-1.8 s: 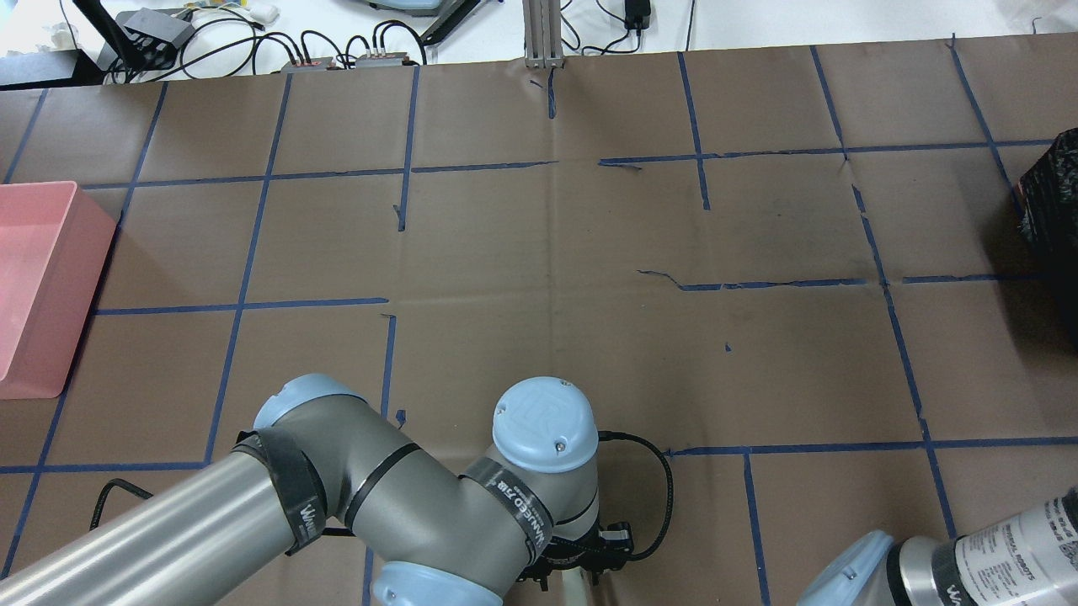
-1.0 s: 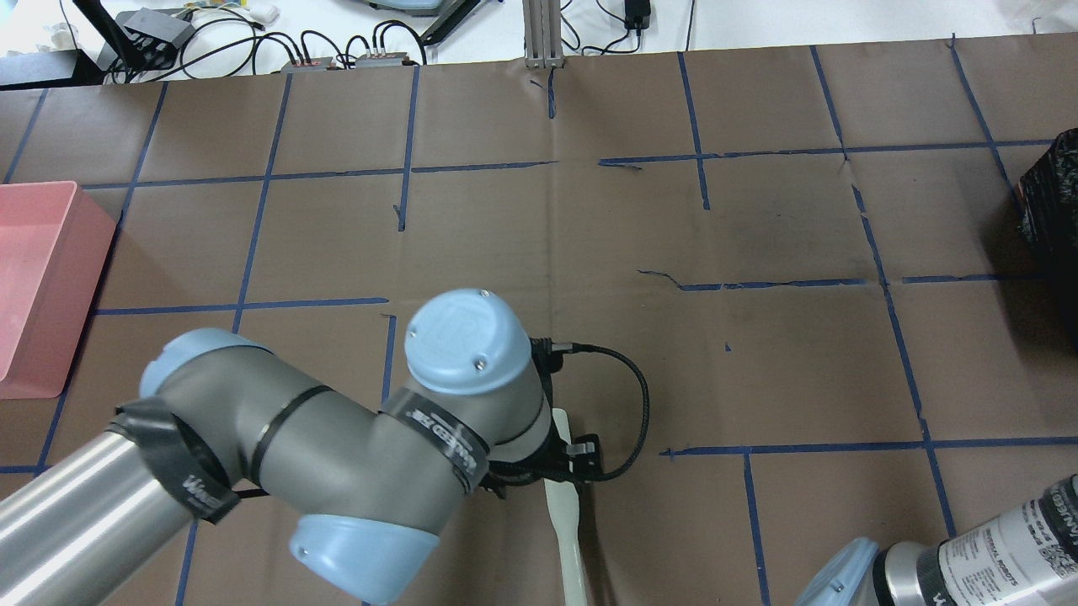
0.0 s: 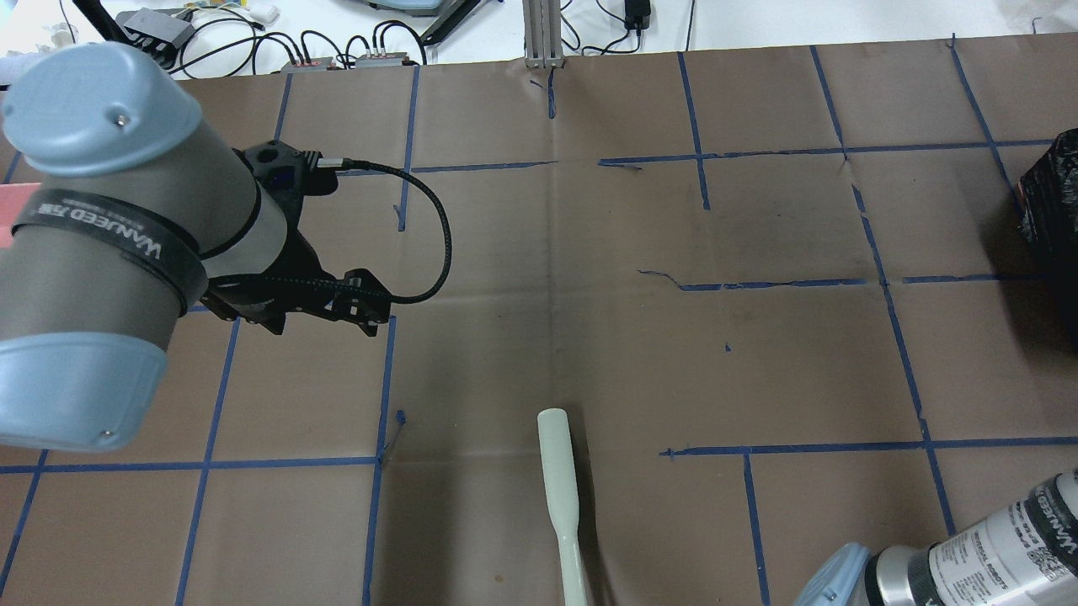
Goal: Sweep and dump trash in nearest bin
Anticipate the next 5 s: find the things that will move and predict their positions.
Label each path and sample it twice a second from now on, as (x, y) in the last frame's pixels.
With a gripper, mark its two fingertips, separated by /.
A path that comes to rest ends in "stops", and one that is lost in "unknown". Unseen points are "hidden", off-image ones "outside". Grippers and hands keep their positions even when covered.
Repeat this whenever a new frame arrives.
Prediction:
pale green dustpan: hidden hidden hidden hidden hidden (1076, 148) (1027, 123) (931, 89) (788, 93) (614, 138) (558, 189)
robot's left gripper: (285, 327)/(371, 329) (250, 297)/(344, 299) (249, 294)/(342, 299) (247, 292)/(340, 296) (229, 293)/(322, 294) (228, 289)/(320, 290) (246, 254)/(335, 252) (250, 229)/(337, 227) (242, 217)/(332, 216) (236, 208)/(329, 207) (238, 191)/(329, 191)
robot's right gripper: outside outside outside outside outside outside outside (1047, 112)/(1065, 91) (843, 134)/(867, 121) (667, 172)/(692, 163) (575, 230)/(598, 224)

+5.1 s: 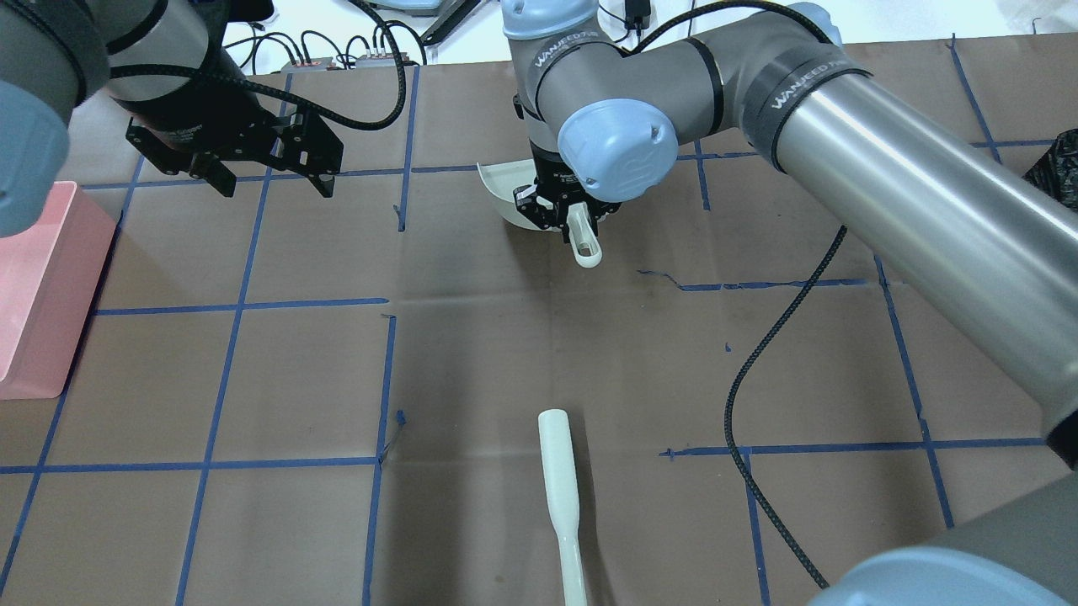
pale green dustpan: (549, 199) (528, 217) (534, 206) (541, 209) stops
robot's right gripper: (570, 236)/(593, 231) (531, 264)/(554, 260) (531, 255)/(553, 252) (535, 259)/(556, 257) (534, 262)/(555, 261) (526, 258)/(565, 255) (524, 238)/(586, 235) (574, 213)/(643, 210) (671, 185)/(748, 181) (742, 186)/(828, 183) (755, 208)/(846, 206)

